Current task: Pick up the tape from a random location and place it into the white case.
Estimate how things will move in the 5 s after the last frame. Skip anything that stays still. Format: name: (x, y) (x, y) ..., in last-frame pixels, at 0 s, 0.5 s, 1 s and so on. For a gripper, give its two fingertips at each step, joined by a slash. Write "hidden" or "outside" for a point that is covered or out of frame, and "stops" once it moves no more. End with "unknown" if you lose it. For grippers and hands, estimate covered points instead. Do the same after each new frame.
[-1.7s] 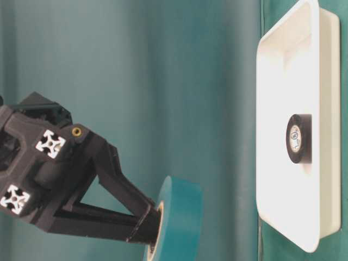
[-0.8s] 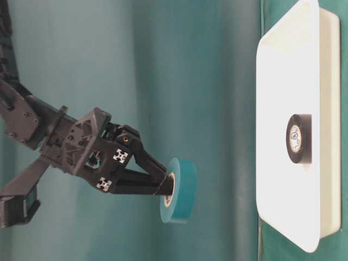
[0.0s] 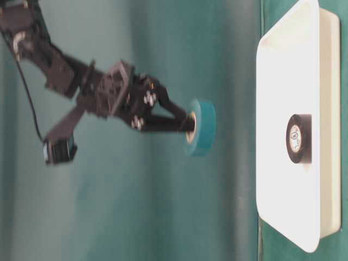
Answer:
teal tape roll: (200, 128) (197, 107) (195, 87) (195, 87) (196, 86) (224, 86) (275, 84) (292, 80) (300, 79) stops
right gripper: (206, 127)/(203, 126) (204, 107)/(201, 107) (201, 88)/(198, 89) (201, 88)/(198, 89) (203, 87)/(200, 88) (230, 86)/(227, 87) (281, 84)/(275, 84) (298, 83)/(292, 83) (297, 82)/(289, 85) (263, 84)/(257, 86) (209, 80)/(206, 82)

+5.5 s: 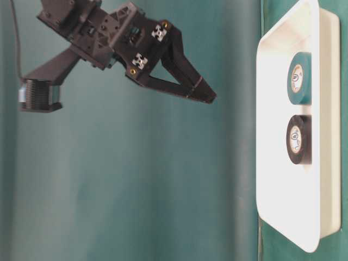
right gripper: (215, 97)/(211, 101) (185, 49)/(179, 59) (167, 21)/(160, 35) outside outside outside outside outside outside outside outside
left gripper: outside outside outside outside outside outside outside outside (247, 232)/(232, 207) (237, 104)/(227, 96) (235, 13)/(226, 12)

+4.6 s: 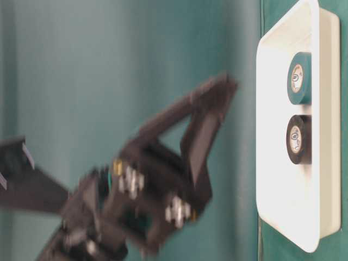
left gripper: (235, 82)/(226, 76) (235, 0)/(226, 0) (258, 0)/(247, 0) (269, 0)/(257, 0) (265, 0)/(253, 0) (265, 0)/(253, 0) (265, 0)/(253, 0) (297, 0)/(284, 0) outside outside outside

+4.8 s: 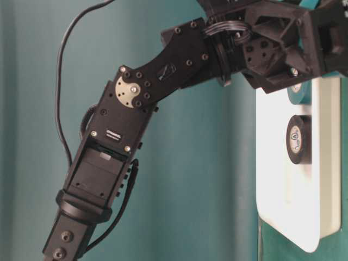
red tape roll: hidden hidden hidden hidden hidden (281, 11) (216, 5) (194, 3) (193, 3) (193, 3) (203, 13)
left gripper: outside outside outside outside outside (307, 2)/(296, 4) (235, 0)/(225, 0) (210, 0)/(202, 0) (209, 0)/(201, 0) (208, 0)/(201, 0) (221, 6)/(212, 9)

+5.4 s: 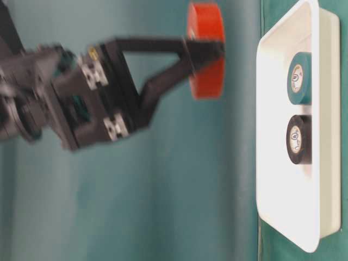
red tape roll: (206, 51) (208, 158) (202, 197) (190, 189) (183, 184) (183, 185) (183, 185) (185, 185) (204, 183) (271, 185) (292, 190)
left gripper: (224, 48)/(215, 48) (224, 162)/(215, 154) (215, 200)/(207, 192) (200, 185)/(194, 181) (190, 175)/(186, 174) (190, 176)/(186, 175) (190, 176)/(186, 176) (192, 176)/(188, 175) (213, 174)/(208, 174) (285, 176)/(278, 175) (307, 181)/(299, 178)

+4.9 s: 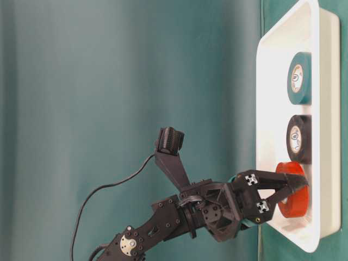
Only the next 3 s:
left gripper: (307, 181)/(300, 178) (304, 181)/(294, 178) (279, 179)/(270, 177) (224, 178)/(219, 175) (226, 176)/(222, 172) (224, 191)/(215, 183) (222, 203)/(209, 192)

